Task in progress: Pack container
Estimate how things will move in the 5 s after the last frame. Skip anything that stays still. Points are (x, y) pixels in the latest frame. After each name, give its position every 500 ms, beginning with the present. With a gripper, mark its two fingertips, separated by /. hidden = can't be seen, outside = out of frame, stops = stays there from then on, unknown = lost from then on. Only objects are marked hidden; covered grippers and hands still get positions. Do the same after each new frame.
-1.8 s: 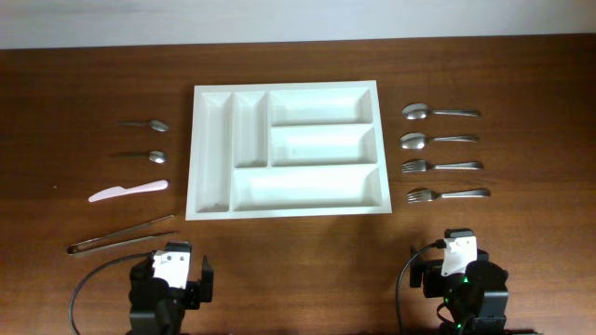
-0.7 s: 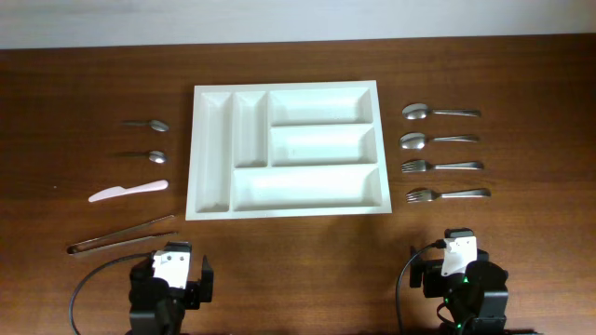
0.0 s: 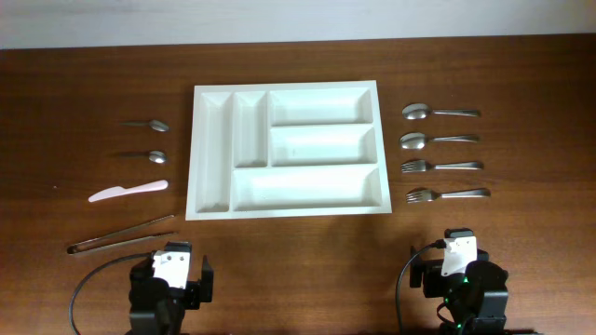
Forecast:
robot's right gripper: (413, 249)/(459, 245) (414, 245)/(460, 240) (434, 203)/(474, 180) (461, 206)/(469, 182) (424, 202)/(459, 197) (418, 192)/(467, 195) (400, 176)/(442, 192) (440, 160)/(473, 196) (428, 180)/(454, 213) (432, 177)/(445, 214) (431, 172)/(441, 210)

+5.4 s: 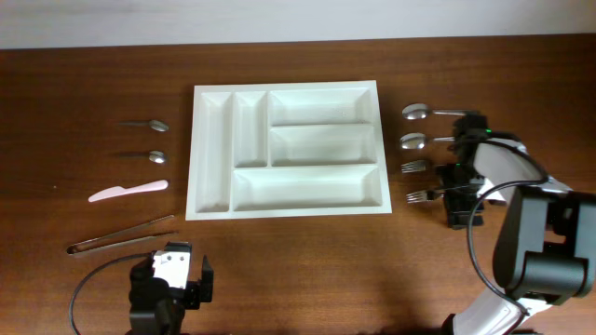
robot's right gripper: (445, 191)/(454, 228) (456, 186)/(468, 222) (439, 181)/(452, 214) (436, 187)/(444, 215) (436, 171)/(441, 198) (431, 177)/(437, 206) (423, 183)/(429, 213) (437, 187)/(440, 209) (441, 183)/(445, 208) (445, 178)/(451, 205) (447, 195)/(456, 222)

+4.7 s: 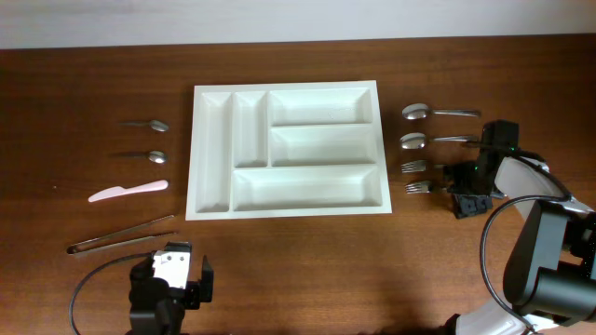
silver fork: (447, 188) (448, 193) (449, 197) (449, 201) (451, 203) (458, 186) (438, 141) (381, 98) (340, 81) (324, 87) (329, 107)
robot's right gripper: (446, 184)/(454, 212) (446, 197)/(457, 224) (450, 197)/(456, 213) (453, 204)/(454, 205) (454, 204)/(454, 205) (462, 185)/(462, 185) (450, 134)/(451, 134) (383, 90)/(383, 90) (341, 68)/(341, 68) (323, 76)/(323, 76) (333, 103)/(333, 104)

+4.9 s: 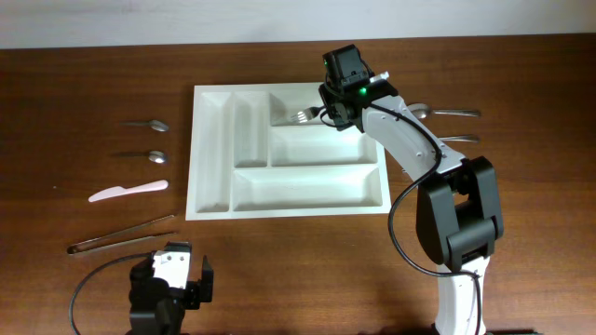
silver fork: (331, 106) (322, 111) (317, 115) stops
robot's right gripper: (333, 103)/(333, 104) (322, 107)/(322, 108) (313, 98)/(320, 119) (294, 58)/(316, 87) (338, 51)/(376, 73) (403, 106)/(432, 136) (415, 137)/(430, 170) (430, 156)/(440, 188) (436, 158)/(445, 187) (434, 159)/(441, 188) (434, 166)/(439, 183)

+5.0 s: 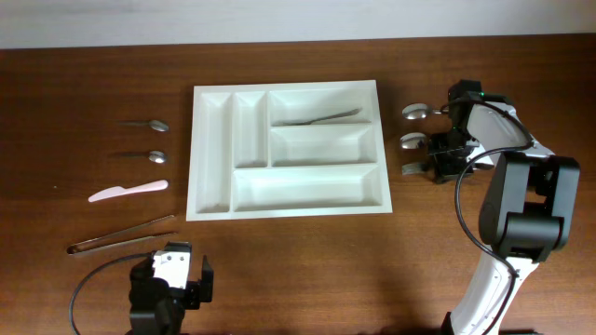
silver fork: (442, 167) (443, 170) (447, 158) (452, 141) (424, 121) (361, 110) (343, 99) (329, 99) (326, 107) stops
robot's right gripper: (434, 166)/(439, 183) (437, 175)/(437, 176) (437, 177)/(437, 177) (448, 146)/(448, 146) (414, 123)/(414, 123) (347, 108)/(347, 108) (320, 88)/(320, 88) (322, 93)/(322, 93) (320, 104)/(320, 104) (318, 99)/(320, 106) (313, 78)/(319, 87)

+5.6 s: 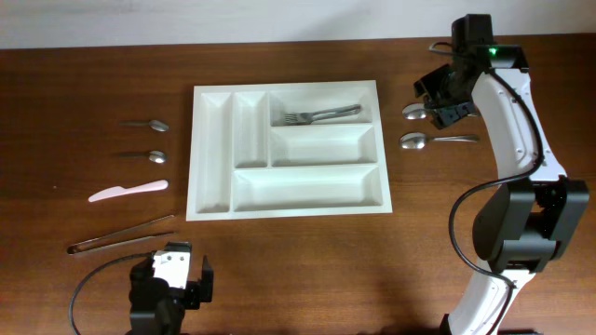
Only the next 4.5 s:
large silver spoon: (438, 140) (438, 140) (438, 140) (438, 140) (438, 140) (436, 140) (434, 143) (438, 139) (438, 122) (387, 128)
robot's right gripper: (417, 96)/(430, 117) (417, 107)/(427, 131) (432, 122)/(439, 145) (440, 137)/(446, 158) (438, 124)/(447, 149) (429, 141)/(430, 145) (428, 146)/(428, 146) (438, 139)/(439, 139) (433, 122)/(433, 122) (371, 132)/(371, 133)

